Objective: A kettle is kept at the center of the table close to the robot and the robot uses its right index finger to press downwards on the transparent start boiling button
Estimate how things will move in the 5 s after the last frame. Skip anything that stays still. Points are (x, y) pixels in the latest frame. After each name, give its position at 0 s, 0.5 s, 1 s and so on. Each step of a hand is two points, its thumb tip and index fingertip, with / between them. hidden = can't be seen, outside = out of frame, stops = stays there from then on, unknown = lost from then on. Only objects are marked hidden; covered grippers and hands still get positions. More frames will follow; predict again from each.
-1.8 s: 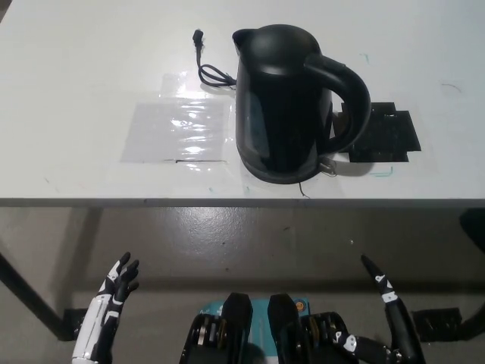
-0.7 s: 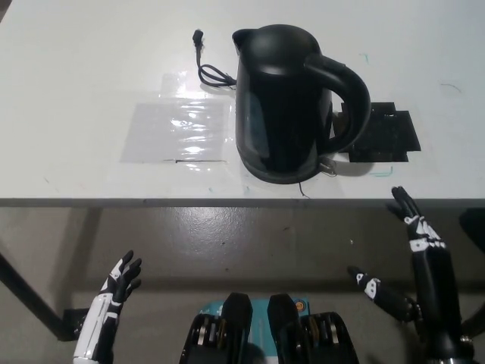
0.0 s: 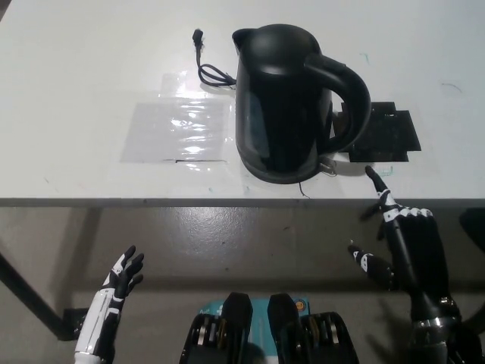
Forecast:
right robot hand: (350, 247)/(368, 168) (347, 252)/(357, 174) (343, 253)/(348, 175) (339, 245)/(342, 168) (335, 242)/(335, 164) (332, 243)/(332, 163) (332, 241)/(332, 162) (331, 239)/(331, 160) (331, 236)/(331, 158) stops

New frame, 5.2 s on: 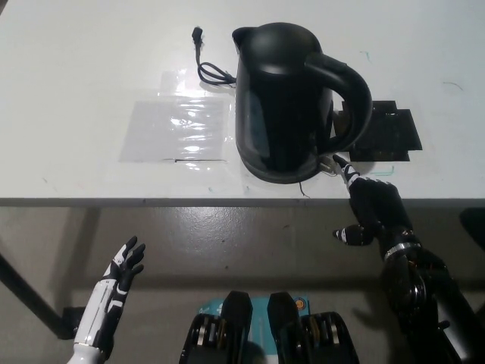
right robot hand: (334, 234)/(334, 157) (333, 233)/(334, 156) (329, 243)/(329, 165) (327, 249)/(325, 170) (325, 249)/(324, 170) (320, 244)/(327, 165) (335, 272)/(342, 184) (352, 313)/(372, 230) (355, 319)/(388, 241) (360, 308)/(408, 235) (362, 303)/(415, 231)

